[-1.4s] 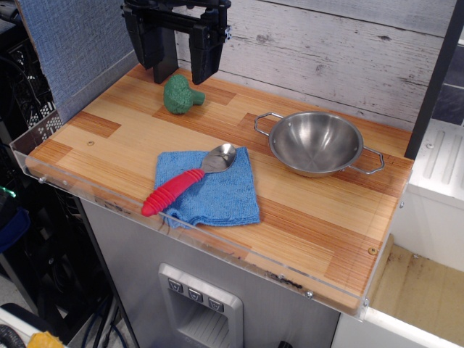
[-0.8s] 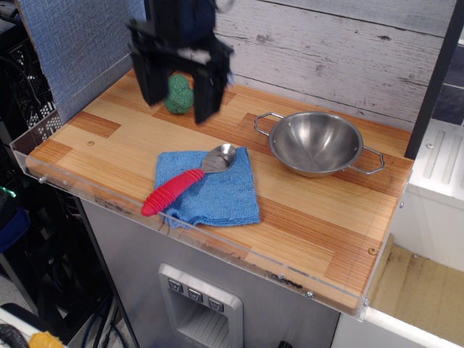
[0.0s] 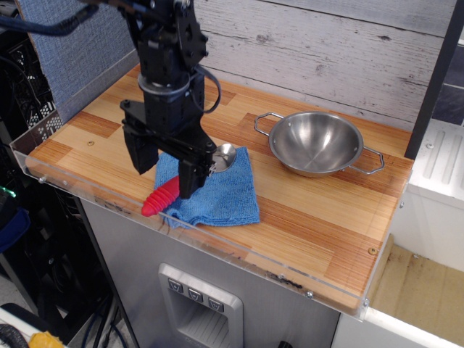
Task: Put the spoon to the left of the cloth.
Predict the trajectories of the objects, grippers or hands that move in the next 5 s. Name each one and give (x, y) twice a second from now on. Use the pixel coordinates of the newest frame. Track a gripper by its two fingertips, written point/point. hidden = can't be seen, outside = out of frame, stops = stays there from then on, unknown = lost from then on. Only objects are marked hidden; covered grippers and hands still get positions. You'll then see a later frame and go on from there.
red-handled spoon: (190, 178) (190, 178) (189, 170) (188, 152) (187, 133) (153, 107) (113, 94) (99, 107) (100, 117) (101, 120) (103, 123)
black robot gripper: (144, 172)/(188, 197) (147, 177)/(191, 201) (151, 175)/(190, 196) (154, 160)/(185, 175) (158, 145)/(180, 155) (125, 119)/(144, 127) (86, 104)/(105, 111) (74, 115)/(91, 121) (73, 115)/(95, 123) (64, 93)/(97, 105) (56, 72)/(100, 87)

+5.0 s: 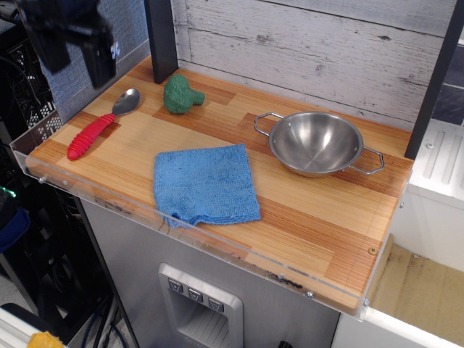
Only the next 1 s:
black robot gripper: (56, 72)/(100, 87) (86, 71)/(130, 88) (104, 71)/(147, 89)

